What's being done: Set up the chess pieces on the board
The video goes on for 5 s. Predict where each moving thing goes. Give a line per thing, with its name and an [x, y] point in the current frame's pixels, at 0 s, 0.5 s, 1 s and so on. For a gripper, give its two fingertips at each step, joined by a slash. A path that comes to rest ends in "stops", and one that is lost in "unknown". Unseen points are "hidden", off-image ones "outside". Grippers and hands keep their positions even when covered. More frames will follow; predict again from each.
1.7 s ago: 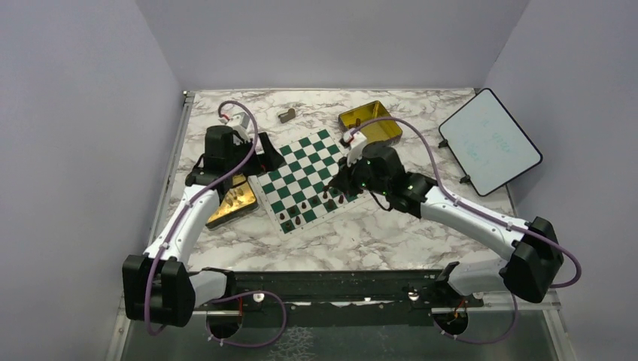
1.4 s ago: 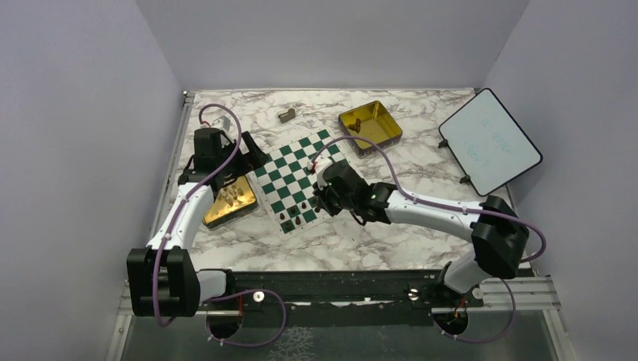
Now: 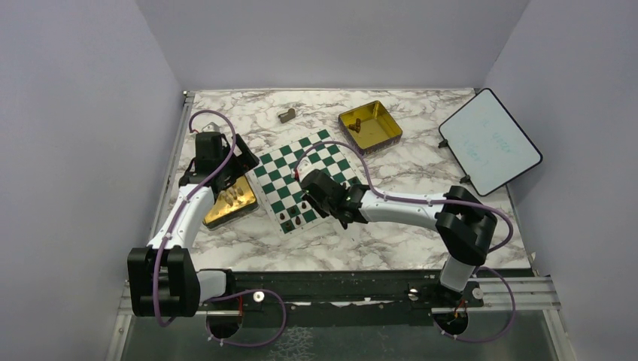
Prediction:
robot's left gripper: [234, 173]/[257, 158] [233, 173]/[256, 158] [232, 172]/[255, 158] [232, 172]/[254, 158] [253, 171]/[275, 164] [265, 178]/[286, 175] stops
robot's right gripper: [319, 202]/[319, 202] [319, 203]/[320, 202] [318, 205]/[321, 202] [312, 206]/[321, 198] [333, 153]/[342, 150] [358, 119]/[367, 119] [358, 114]/[366, 113] [356, 123]/[363, 122] [358, 123]/[362, 122] [367, 115]/[371, 115] [363, 120]/[366, 119]

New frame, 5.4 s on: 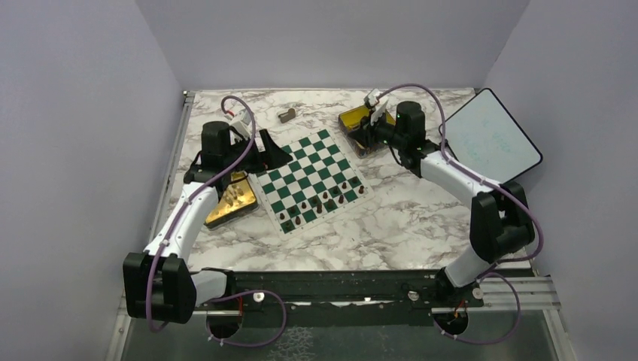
dark chess piece: [350, 135] [322, 163] [318, 168] [317, 172] [318, 174] [321, 174] [324, 175] hidden hidden [351, 195] [351, 195]
robot's left gripper: [275, 160]/[292, 157] [305, 160]/[315, 157] [317, 162]/[323, 159] [320, 167]/[321, 167] [319, 170]/[319, 170] [315, 168]/[315, 168] [333, 168]/[333, 168] [358, 181]/[358, 181] [354, 186]/[354, 186] stops
robot's right gripper: [348, 133]/[351, 130] [322, 164]/[323, 160] [319, 167]/[320, 162] [317, 174]/[318, 169] [315, 179]/[317, 169] [334, 188]/[348, 163] [363, 184]/[387, 170] [386, 184]/[413, 173] [396, 184]/[423, 174] stops

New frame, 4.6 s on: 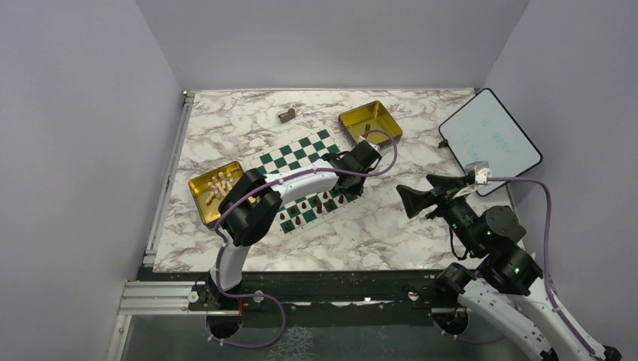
robot's left gripper: [353, 191]/[353, 191] [353, 190]/[353, 190] [350, 191]/[354, 192] [346, 178]/[359, 184] [305, 148]/[321, 148] [282, 159]/[307, 161] [278, 171]/[302, 175] [282, 174]/[306, 178] stops
robot's right gripper: [399, 184]/[427, 174] [398, 184]/[426, 174] [397, 184]/[424, 174] [386, 183]/[413, 175] [365, 171]/[394, 166] [368, 141]/[383, 141] [367, 116]/[374, 116] [364, 118]/[372, 119] [365, 123]/[373, 125] stops

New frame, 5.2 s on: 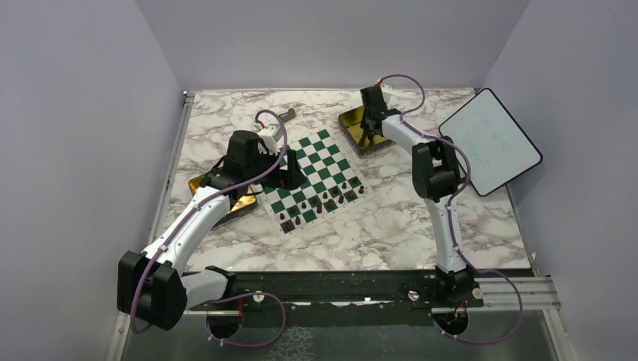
dark chess piece: [366, 134] [366, 125] [366, 122] [358, 127] [357, 122] [357, 120] [357, 120] hidden hidden hidden hidden
robot's left gripper: [282, 174]/[306, 179] [280, 172]/[303, 175] [292, 152]/[309, 149] [314, 143]/[329, 140] [339, 126]/[357, 128] [351, 123]/[363, 125] [355, 123]/[357, 123] [352, 127]/[354, 128] [337, 152]/[339, 153] [317, 186]/[319, 187] [306, 205]/[309, 206]
robot's right gripper: [367, 125]/[371, 126] [369, 117]/[373, 118] [367, 113]/[370, 116] [360, 118]/[362, 121] [359, 113]/[360, 117] [359, 113]/[360, 117] [359, 114]/[360, 118] [359, 119]/[364, 130] [370, 130]/[388, 141] [378, 161]/[402, 165] [384, 164]/[408, 167]

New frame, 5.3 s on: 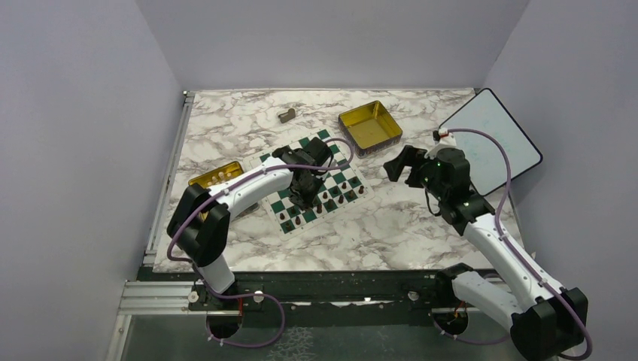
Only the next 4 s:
robot's left gripper: [306, 210]/[308, 211] [307, 214]/[309, 215] [307, 215]/[309, 216] [307, 217]/[310, 218] [305, 210]/[315, 216] [296, 171]/[316, 178] [284, 163]/[313, 168] [280, 173]/[307, 178] [281, 170]/[308, 175]

